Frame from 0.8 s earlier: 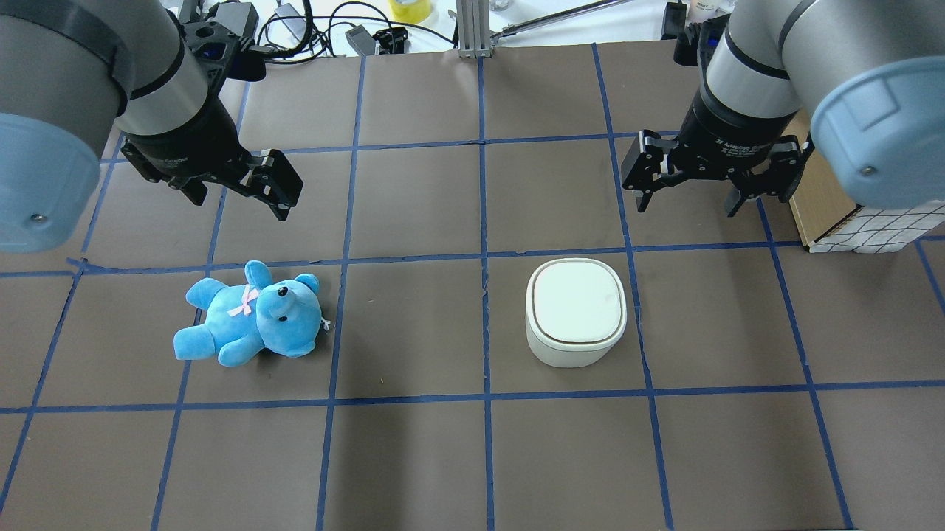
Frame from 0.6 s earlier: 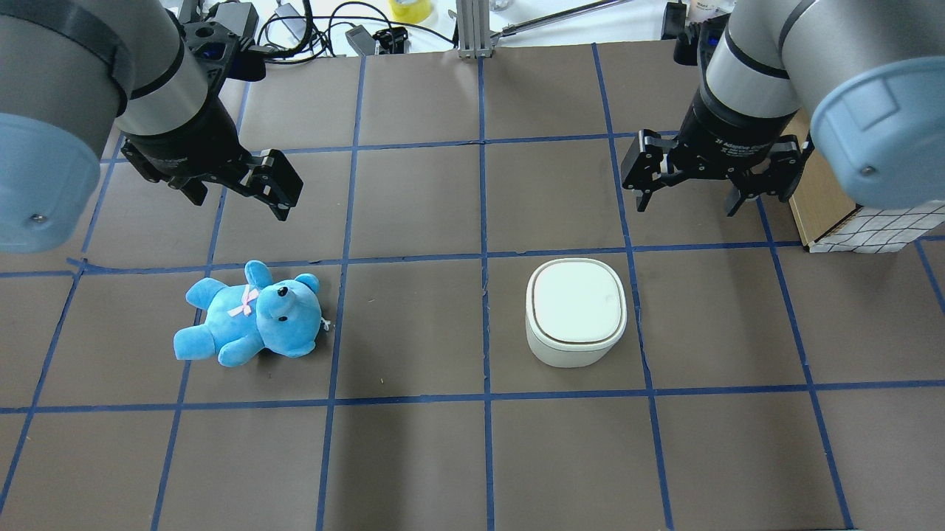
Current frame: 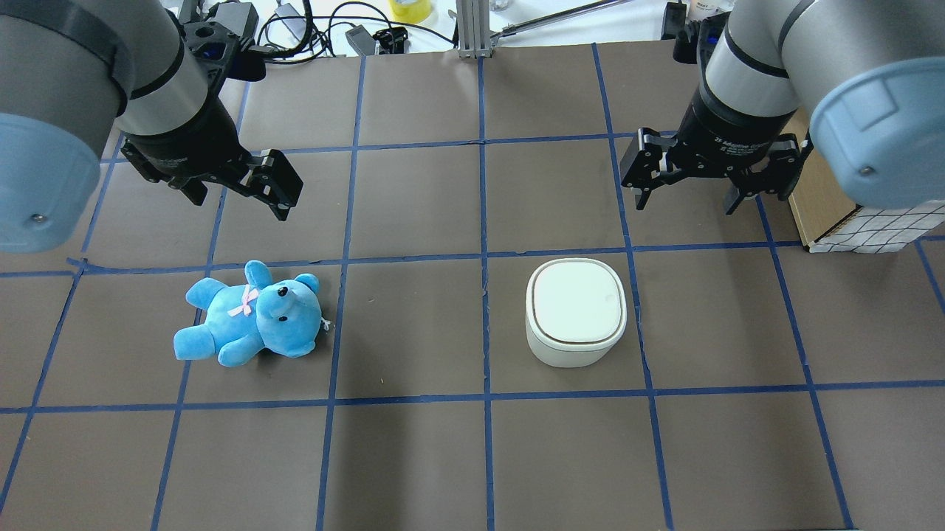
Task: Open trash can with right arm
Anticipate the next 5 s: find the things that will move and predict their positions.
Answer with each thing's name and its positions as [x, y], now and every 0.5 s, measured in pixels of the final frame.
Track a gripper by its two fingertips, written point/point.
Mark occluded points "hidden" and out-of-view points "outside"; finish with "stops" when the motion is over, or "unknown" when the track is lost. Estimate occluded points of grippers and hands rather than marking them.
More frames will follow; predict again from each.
robot's right gripper: [643, 204]/[724, 209] [643, 203]/[724, 208] [643, 203]/[724, 208] [643, 204]/[724, 208] [642, 206]/[723, 211] [640, 209]/[721, 214] [640, 211]/[721, 216] [639, 213]/[720, 217] [642, 231]/[697, 234] [653, 261]/[653, 261] [629, 270]/[629, 270]

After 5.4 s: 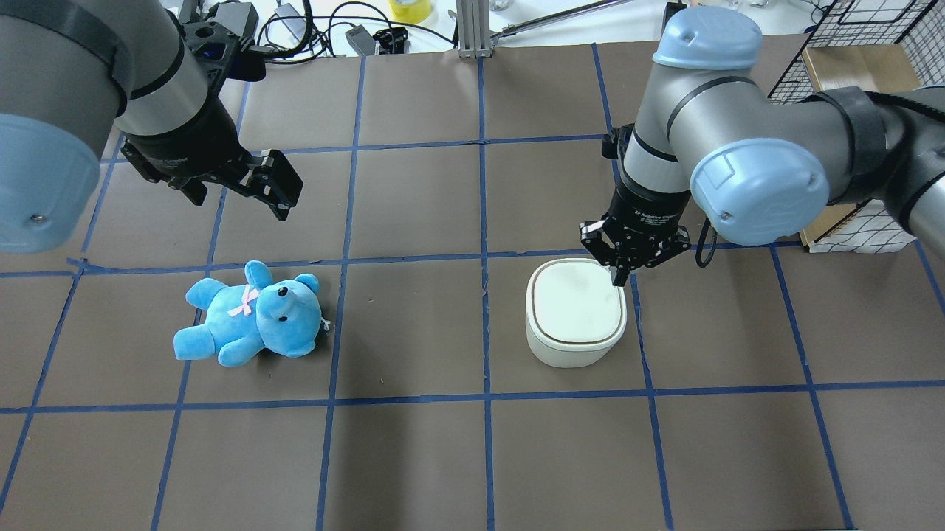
robot's right gripper: [619, 282]/[619, 282] [615, 289]/[616, 289] [613, 298]/[614, 298] [613, 301]/[614, 301] [613, 303]/[613, 303] [613, 291]/[614, 291] [623, 246]/[623, 246] [633, 188]/[680, 191] [635, 174]/[715, 179] [641, 174]/[722, 181] [641, 179]/[722, 183]

